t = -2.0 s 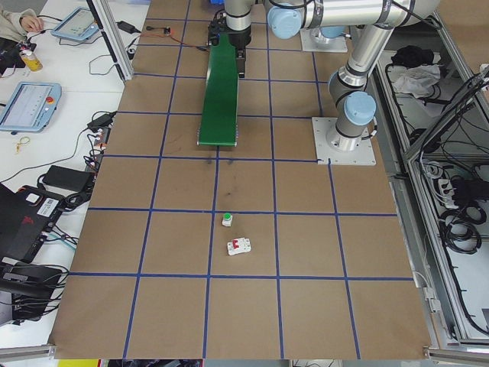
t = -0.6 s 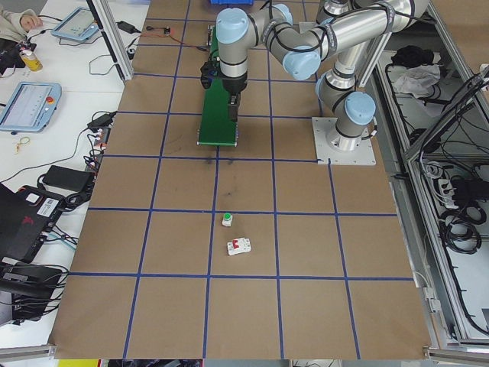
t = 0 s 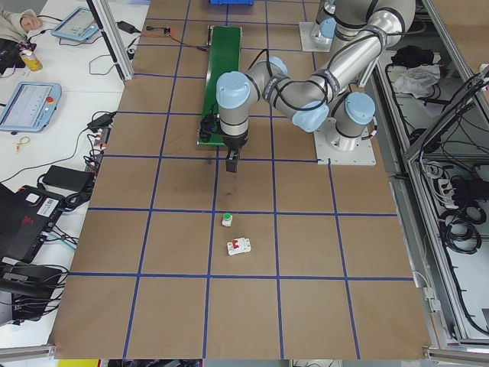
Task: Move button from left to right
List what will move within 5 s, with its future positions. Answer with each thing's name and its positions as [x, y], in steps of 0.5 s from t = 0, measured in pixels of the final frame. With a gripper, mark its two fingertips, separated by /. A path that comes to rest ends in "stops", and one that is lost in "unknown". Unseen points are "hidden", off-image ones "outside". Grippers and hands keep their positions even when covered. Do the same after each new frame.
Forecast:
right gripper: [231, 172]/[232, 164] [231, 195]/[233, 187] [231, 213]/[234, 204] [231, 217]/[234, 208] [231, 225]/[234, 217] [229, 230]/[232, 222] [225, 232]/[229, 223] [224, 233]/[228, 223] [223, 234]/[228, 222] [223, 233]/[228, 222] [222, 227]/[227, 219]

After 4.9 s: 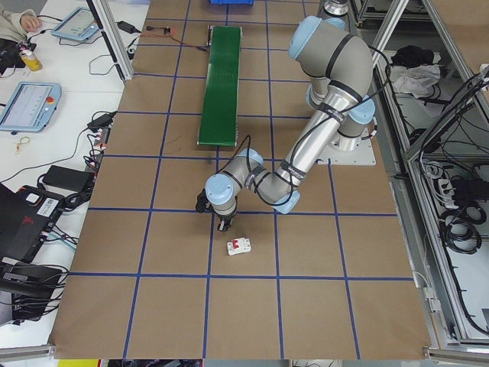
white push button with green cap: [227, 220] [224, 190] [221, 161] [215, 134] [213, 124] [215, 128] [216, 131] [217, 123] [218, 113] [218, 103] [219, 94]
right gripper: [222, 231]/[228, 222] [221, 200]/[225, 192] [219, 169]/[223, 161] [213, 142]/[216, 135] [211, 131]/[214, 125] [213, 134]/[216, 128] [215, 137]/[217, 130] [216, 122]/[217, 115] [225, 105]/[226, 98] [240, 87]/[240, 80] [254, 70]/[253, 64]

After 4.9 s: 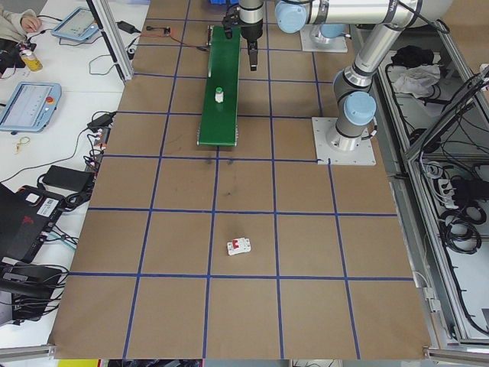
white push button with green cap: [219, 95] [220, 86] [221, 78] [221, 70] [222, 63] [223, 55] [223, 48] [224, 42] [225, 36] hidden hidden
left gripper: outside outside [215, 22]/[218, 18] [215, 26]/[218, 21] [215, 34]/[218, 29] [215, 42]/[218, 36] [217, 44]/[219, 38] [220, 42]/[222, 36] [223, 40]/[224, 35] [223, 20]/[224, 15] outside

